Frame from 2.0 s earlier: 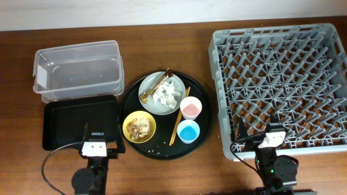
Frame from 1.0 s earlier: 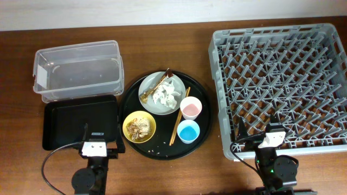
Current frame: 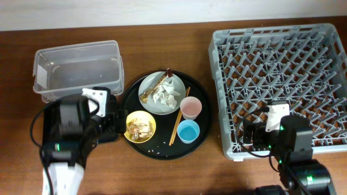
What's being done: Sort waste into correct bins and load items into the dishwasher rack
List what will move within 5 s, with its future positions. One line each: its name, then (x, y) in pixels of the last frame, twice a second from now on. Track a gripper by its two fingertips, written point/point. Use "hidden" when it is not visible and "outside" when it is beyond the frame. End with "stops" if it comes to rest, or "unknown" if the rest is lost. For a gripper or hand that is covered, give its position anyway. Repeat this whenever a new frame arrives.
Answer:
gold wrapper: (156, 86) (156, 86) (157, 86) (137, 71) (98, 52) (76, 70) (76, 70) hidden hidden (76, 70) (76, 70)
crumpled white tissue: (162, 92) (162, 92) (163, 92) (145, 79) (116, 58) hidden hidden hidden (98, 78) stops
crumpled white tissue: (170, 95) (170, 95) (170, 96) (169, 96) (169, 95) (169, 95) (141, 71) (102, 60) (102, 70) stops
robot's left gripper: (98, 111)/(126, 113) (121, 61)/(148, 71) (150, 83)/(161, 90) (149, 78)/(149, 78) (80, 61)/(83, 61) (135, 71)/(149, 75) (170, 99)/(170, 99) (95, 69)/(98, 69) (129, 99)/(153, 101) (152, 126)/(165, 130) (157, 129)/(158, 129)

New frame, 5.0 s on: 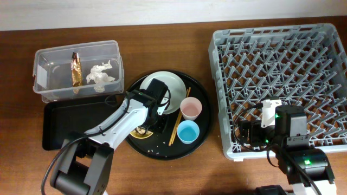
yellow bowl: (141, 123) (131, 115) (100, 106) (92, 100) (91, 100) (118, 101) (143, 98) (155, 93) (166, 89) stops
beige food scraps: (140, 125) (131, 119) (94, 110) (93, 125) stops
blue cup: (188, 132) (190, 129) (190, 129) (190, 129) (190, 129) (190, 129) (189, 130) (188, 131) (186, 133) (194, 110) (198, 101)
robot's left gripper: (157, 129)/(158, 129) (148, 118)/(148, 118) (104, 100)/(104, 100) (86, 94)/(86, 94) (84, 95)/(84, 95) (112, 97)/(112, 97) (167, 87)/(167, 87) (162, 93)/(172, 99) (181, 129)/(184, 132) (183, 90)/(183, 90) (200, 103)/(200, 103)
robot's right gripper: (239, 123)/(267, 120) (239, 123)/(267, 120) (239, 123)/(267, 120) (239, 123)/(267, 120) (239, 123)/(267, 121) (239, 124)/(267, 121) (239, 124)/(267, 121) (239, 124)/(267, 121) (239, 124)/(267, 121) (206, 115)/(222, 111) (200, 108)/(200, 102)

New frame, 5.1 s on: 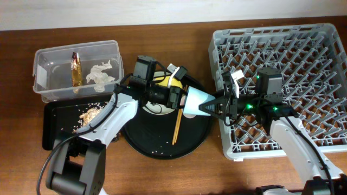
blue cup: (198, 102) (223, 91) (265, 94) (275, 106) (268, 106) stops
pink cup: (191, 106) (191, 106) (191, 106) (191, 106) (191, 106) (190, 107) (184, 98) (179, 84) (196, 89) (227, 87) (253, 86)
robot's left gripper: (200, 103)/(200, 103) (147, 89)/(155, 88) (127, 94)/(137, 94) (127, 94)/(137, 94) (125, 95)/(139, 95) (146, 84)/(161, 89) (183, 110)/(183, 110) (180, 88)/(180, 88) (180, 92)/(180, 92) (156, 92)/(163, 91) (130, 96)/(141, 95)
robot's right gripper: (200, 108)/(201, 102) (207, 101)/(215, 100) (286, 98)/(301, 103) (270, 103)/(283, 108) (264, 104)/(281, 111) (259, 102)/(278, 108) (252, 102)/(275, 107) (193, 101)/(207, 93) (181, 99)/(186, 91) (209, 100)/(220, 95) (250, 93)/(264, 94)

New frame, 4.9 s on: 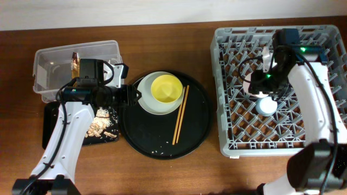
yellow bowl: (166, 89) (166, 89) (166, 89) (166, 89) (174, 84) (244, 48) (288, 32) (277, 43) hidden (256, 60) (256, 60)
pink cup: (253, 85) (251, 90) (249, 93) (249, 93) hidden (249, 93) stops
robot's left gripper: (130, 96)/(141, 95) (130, 99)/(141, 98) (127, 105)/(138, 104) (86, 115)/(103, 109) stops
robot's right gripper: (251, 91)/(266, 91) (267, 100)/(268, 100) (250, 97)/(252, 97) (178, 96)/(186, 94) (181, 94)/(181, 94) (258, 38)/(258, 38) (292, 40)/(292, 40) (291, 41)/(291, 41) (256, 54)/(269, 49) (183, 110)/(200, 106) (181, 120)/(196, 119)

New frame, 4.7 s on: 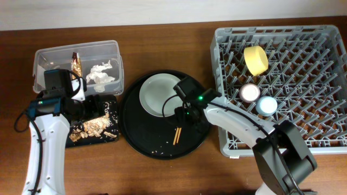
wooden chopstick: (183, 114) (187, 115) (194, 116) (219, 105) (234, 100) (230, 105) stops
wooden chopstick: (181, 116) (181, 116) (181, 117) (182, 119) (182, 119) (182, 119) (208, 112) (229, 106) stops
pale grey plate: (163, 95) (163, 95) (163, 96) (164, 97) (164, 97) (164, 97) (163, 98) (164, 99) (173, 99) hidden (232, 75)
robot's right gripper: (179, 121)/(194, 118) (182, 119)/(197, 118) (192, 123)/(195, 123) (227, 90)/(228, 90) (212, 92)/(225, 91) (179, 126)/(190, 124) (206, 100)/(206, 100) (219, 86)/(230, 86) (186, 108)/(190, 107) (266, 52)/(266, 52) (232, 73)/(239, 72)

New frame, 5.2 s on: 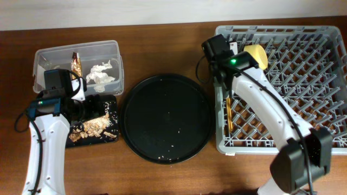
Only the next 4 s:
robot's left gripper: (84, 115)/(104, 108) (103, 124)/(130, 123) (91, 131)/(123, 134) (92, 131)/(123, 134) (92, 131)/(123, 134) (95, 135)/(125, 139) (94, 123)/(123, 126) stops
robot's right gripper: (227, 75)/(239, 74) (240, 94)/(268, 94) (243, 123)/(272, 121) (242, 117)/(272, 111) (243, 119)/(271, 116) stops

